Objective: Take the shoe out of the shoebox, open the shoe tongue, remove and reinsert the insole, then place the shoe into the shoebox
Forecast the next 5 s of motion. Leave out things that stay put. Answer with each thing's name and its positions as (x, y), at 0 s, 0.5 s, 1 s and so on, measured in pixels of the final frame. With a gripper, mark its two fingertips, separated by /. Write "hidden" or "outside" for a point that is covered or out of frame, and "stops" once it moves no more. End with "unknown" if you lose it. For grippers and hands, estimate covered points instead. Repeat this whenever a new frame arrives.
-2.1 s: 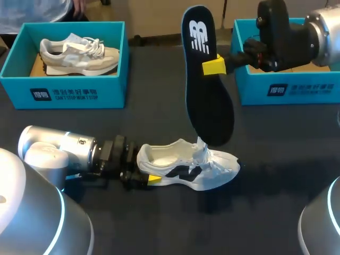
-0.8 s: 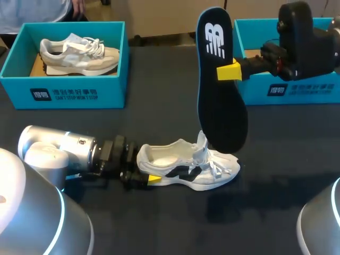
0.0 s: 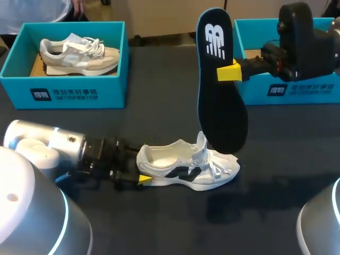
robot's left gripper: (155, 155)/(152, 178) (150, 154)/(149, 177) (147, 151)/(146, 175) (148, 150)/(148, 175) (148, 152)/(146, 177) (149, 148)/(144, 173) (147, 152)/(144, 178) (146, 151)/(144, 177) (147, 140)/(145, 165) (157, 130)/(154, 156) (175, 134)/(174, 159)

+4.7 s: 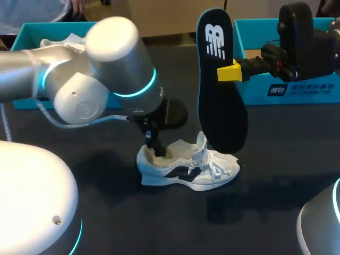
white sneaker with black logo: (188, 166) (188, 166) (188, 166) (186, 166) (178, 169) (171, 173) (163, 177) (158, 180) (164, 185) (167, 187) (168, 188)
robot's left gripper: (167, 128)/(164, 154) (178, 139)/(177, 160) (179, 150)/(179, 155) (180, 152)/(180, 153) (175, 151)/(174, 152) (172, 151)/(171, 152) (165, 152)/(164, 153) (166, 165)/(164, 166) (171, 171)/(169, 171) (179, 174)/(178, 174) (190, 171)/(176, 172)

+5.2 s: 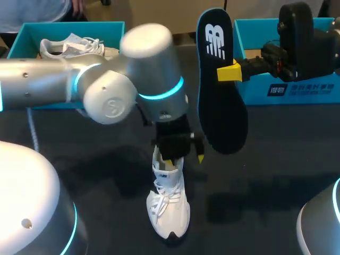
black and blue insole: (220, 84) (220, 84) (220, 84) (220, 84) (221, 84) (219, 75) (214, 63) (211, 61) (209, 60) (201, 61) (196, 63)
robot's left gripper: (198, 160)/(175, 163) (199, 124)/(173, 138) (181, 89)/(165, 113) (167, 76)/(160, 105) (165, 68)/(161, 95) (159, 62)/(158, 88) (159, 64)/(157, 90) (159, 64)/(157, 90) (159, 63)/(157, 89) (163, 61)/(164, 87) (167, 56)/(169, 81)
robot's right gripper: (217, 76)/(216, 75) (217, 76)/(216, 75) (217, 76)/(216, 75) (217, 76)/(216, 75) (217, 76)/(216, 75) (219, 69)/(219, 69) (205, 44)/(205, 44) (202, 39)/(202, 39) (203, 43)/(203, 44) (193, 45)/(193, 46) (192, 47)/(192, 48)

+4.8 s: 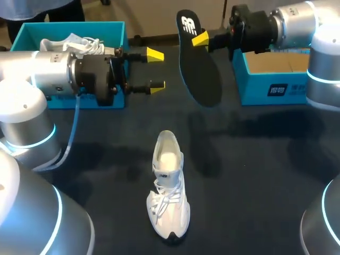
black and blue insole: (198, 61) (194, 67) (194, 68) (194, 68) (194, 68) (191, 68) (189, 68) (163, 72) (159, 70) (154, 65) (150, 64)
robot's left gripper: (164, 59)/(165, 84) (177, 55)/(177, 79) (191, 57)/(190, 77) (195, 60)/(195, 72) (194, 60)/(193, 67) (193, 64)/(193, 65) (186, 65)/(186, 66) (162, 68)/(162, 70) (158, 68)/(158, 70) (151, 69)/(151, 71) (146, 66)/(146, 67)
robot's right gripper: (192, 45)/(192, 45) (192, 51)/(192, 51) (192, 51)/(192, 52) (192, 51)/(192, 52) (192, 51)/(192, 52) (192, 51)/(192, 52) (196, 45)/(196, 57) (210, 42)/(208, 69) stops

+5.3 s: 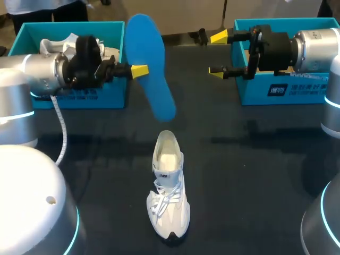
black and blue insole: (150, 65) (155, 71) (164, 89) (167, 98) (172, 99) (177, 99) (177, 99) (177, 99) (177, 99) (177, 97) (172, 91)
robot's left gripper: (148, 67)/(148, 68) (149, 70)/(149, 71) (160, 82)/(160, 82) (162, 90)/(162, 89) (169, 89)/(169, 88) (173, 88)/(173, 87) (173, 88)/(173, 87) (173, 88)/(173, 87) (173, 88)/(174, 87) (174, 88)/(174, 87) (171, 84)/(171, 83)
robot's right gripper: (210, 42)/(209, 69) (210, 42)/(209, 69) (210, 42)/(209, 69) (210, 43)/(209, 69) (209, 35)/(218, 59) (194, 18)/(215, 43) (176, 9)/(209, 30) (156, 22)/(195, 33) (147, 33)/(185, 44) (163, 39)/(195, 58) (174, 49)/(198, 74)

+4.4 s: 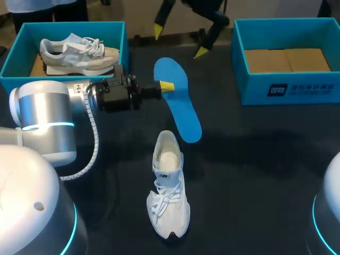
black and blue insole: (177, 99) (173, 92) (169, 86) (155, 69) (148, 59) (143, 59) (139, 61) (141, 65) (144, 69) (147, 70) (148, 71)
robot's left gripper: (174, 88)/(174, 87) (173, 85)/(173, 84) (166, 79)/(166, 78) (152, 70)/(152, 70) (148, 65)/(148, 66) (144, 64)/(144, 65) (139, 66)/(139, 68) (141, 65)/(141, 67) (145, 68)/(145, 70) (145, 67)/(145, 69) (147, 69)/(147, 71)
robot's right gripper: (158, 39)/(192, 56) (172, 49)/(198, 73) (183, 45)/(199, 74) (194, 47)/(199, 78) (198, 48)/(197, 79) (198, 48)/(197, 79) (198, 48)/(197, 79) (198, 48)/(197, 78) (198, 48)/(197, 79) (198, 48)/(197, 79) (192, 60)/(190, 89)

